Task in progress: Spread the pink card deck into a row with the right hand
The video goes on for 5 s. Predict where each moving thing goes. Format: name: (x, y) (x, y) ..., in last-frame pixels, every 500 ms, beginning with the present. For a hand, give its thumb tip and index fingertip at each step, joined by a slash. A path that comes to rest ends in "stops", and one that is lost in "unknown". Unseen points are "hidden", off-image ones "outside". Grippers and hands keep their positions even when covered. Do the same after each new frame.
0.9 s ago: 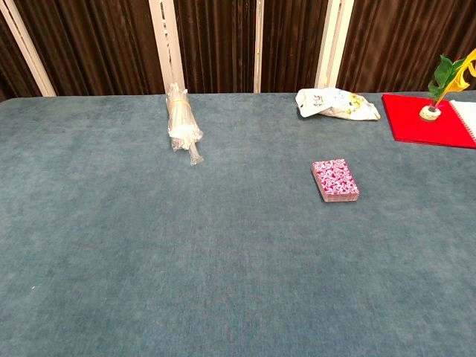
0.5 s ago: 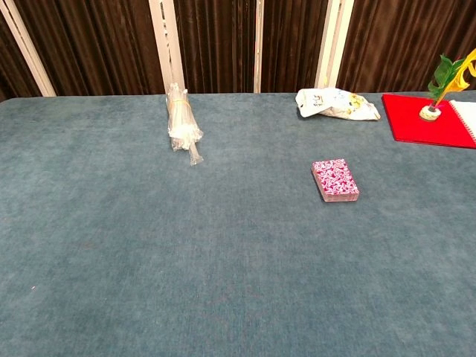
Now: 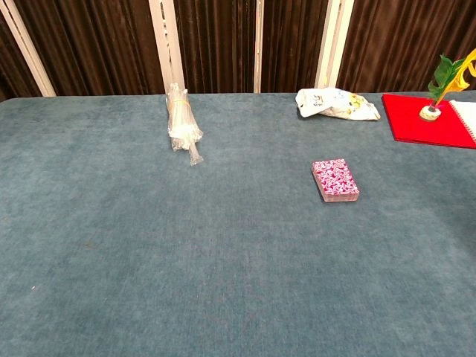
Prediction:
pink card packet: (335, 180) (335, 180) (335, 180) (335, 180) (335, 180) (333, 183) (345, 167) (380, 176) (380, 181) (380, 185) (380, 185)
pink card packet: (335, 178) (335, 178) (335, 178) (335, 178) (335, 178) (333, 181) (346, 164) (381, 173) (378, 177) (376, 181) (382, 172)
right robot hand: outside (421, 178)/(384, 102) (366, 194)/(334, 130) (347, 201)/(319, 143) (345, 204)/(322, 155) (339, 202)/(323, 163) (353, 187)/(335, 145) (386, 196)/(370, 154) (389, 202)/(370, 153) (387, 202)/(372, 160) (396, 191)/(381, 154)

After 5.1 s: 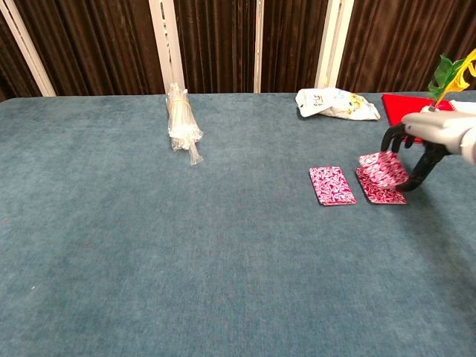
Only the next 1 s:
pink card packet: (384, 170) (434, 172) (428, 185)
right robot hand: (398, 188)/(383, 151) (447, 191)/(432, 152) (462, 204)/(442, 150)

